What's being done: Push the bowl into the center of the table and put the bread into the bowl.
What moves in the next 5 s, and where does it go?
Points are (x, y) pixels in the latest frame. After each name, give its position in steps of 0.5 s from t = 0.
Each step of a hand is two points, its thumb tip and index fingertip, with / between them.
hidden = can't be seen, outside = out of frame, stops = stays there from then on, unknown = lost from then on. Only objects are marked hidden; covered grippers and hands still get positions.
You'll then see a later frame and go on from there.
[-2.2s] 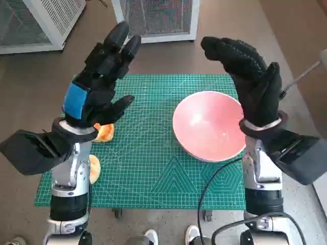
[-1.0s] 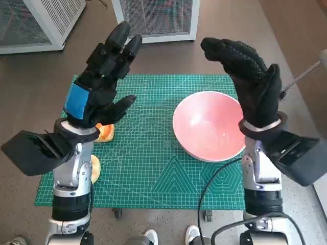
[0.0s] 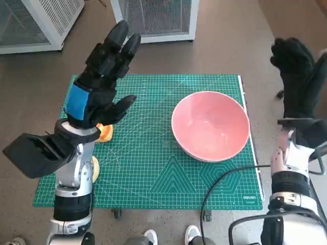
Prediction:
pink bowl: (211, 127) (211, 127) (211, 127) (210, 126) (203, 126) (192, 126) (179, 130) (171, 133) (168, 134) stops
left robot hand: (135, 97)/(138, 35) (132, 99)/(136, 35) (132, 100)/(136, 37) (129, 100)/(134, 38) (125, 101)/(130, 40) (121, 102)/(125, 43) (120, 104)/(123, 45) (118, 103)/(120, 44) (117, 103)/(119, 45) (116, 104)/(117, 45) (111, 104)/(110, 43)
right robot hand: (325, 54)/(289, 39) (312, 69)/(282, 60) (293, 76)/(265, 69) (274, 79)/(249, 74) (260, 80)/(236, 77) (246, 81)/(223, 79) (232, 75)/(208, 74) (222, 72)/(199, 72) (217, 71)/(194, 72) (217, 70)/(192, 69) (234, 66)/(195, 59)

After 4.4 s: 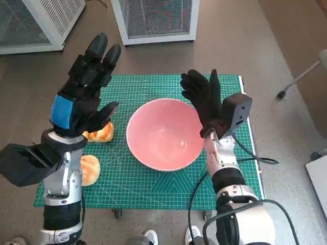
left robot hand: (117, 104)/(118, 46) (112, 104)/(112, 44) (108, 105)/(105, 41) (102, 108)/(99, 43) (91, 117)/(94, 59) (81, 126)/(89, 75) (79, 134)/(90, 87) (83, 140)/(96, 96) (86, 142)/(99, 102) (88, 145)/(102, 108) (91, 147)/(105, 114)
right robot hand: (214, 70)/(191, 71) (231, 67)/(194, 61) (247, 63)/(198, 51) (260, 61)/(200, 43) (262, 67)/(201, 46) (264, 72)/(202, 50) (267, 74)/(204, 51) (270, 73)/(206, 51) (271, 74)/(207, 51) stops

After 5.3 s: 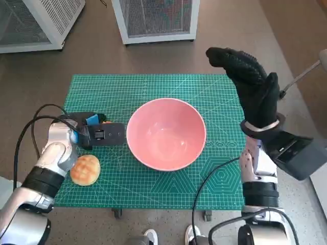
long striped bread: (94, 131) (95, 130) (93, 128) (99, 112) (105, 97) (129, 103) (158, 114) (158, 116) (163, 119) (168, 127) (172, 134)
left robot hand: (92, 148)/(105, 117) (92, 143)/(106, 114) (91, 140)/(104, 112) (96, 125)/(112, 97) (100, 109)/(120, 81) (121, 113)/(145, 87) (145, 121)/(175, 99) (146, 122)/(175, 103) (147, 125)/(180, 99) (125, 135)/(155, 96) (104, 145)/(130, 93)
right robot hand: (273, 74)/(208, 51) (276, 75)/(209, 51) (276, 76)/(208, 52) (277, 76)/(208, 53) (277, 76)/(208, 53) (277, 78)/(208, 55) (277, 80)/(208, 57) (280, 80)/(211, 57) (280, 80)/(211, 57) (281, 82)/(212, 58) (281, 84)/(212, 59)

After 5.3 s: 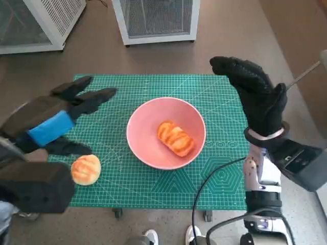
round bread bun: (85, 170) (85, 170) (85, 170) (85, 170) (85, 170) (85, 170) (85, 170) (85, 169) (87, 162) (87, 159) (85, 158)
left robot hand: (90, 151)/(115, 91) (71, 177)/(96, 115) (64, 193)/(89, 132) (63, 192)/(92, 140) (69, 188)/(92, 142) (75, 187)/(94, 143) (80, 187)/(98, 146) (83, 184)/(100, 150) (84, 176)/(102, 146) (83, 173)/(101, 146) (80, 170)/(99, 146)
right robot hand: (282, 85)/(213, 60) (281, 84)/(211, 60) (281, 82)/(211, 60) (283, 83)/(213, 61) (287, 82)/(216, 61) (288, 82)/(216, 61) (288, 82)/(216, 61) (288, 82)/(216, 62) (288, 83)/(216, 62) stops

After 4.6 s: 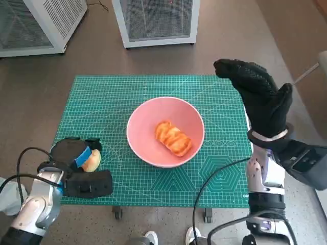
round bread bun: (87, 159) (85, 158) (102, 137) (118, 116) (137, 103) (179, 107) (176, 112) (176, 114) (182, 123) (185, 128) (185, 128)
left robot hand: (83, 173)/(100, 146) (79, 170)/(98, 146) (93, 149)/(116, 123) (107, 128)/(135, 100) (125, 115)/(152, 86) (166, 117)/(199, 95) (164, 122)/(194, 101) (164, 125)/(195, 94) (162, 127)/(189, 85) (154, 114)/(161, 56) (138, 97)/(123, 28)
right robot hand: (289, 85)/(217, 63) (288, 85)/(217, 64) (286, 85)/(216, 64) (283, 84)/(215, 64) (291, 80)/(221, 60) (289, 84)/(219, 63) (286, 85)/(217, 64) (285, 85)/(217, 64) (284, 86)/(216, 64) (285, 83)/(216, 62) (286, 78)/(217, 56)

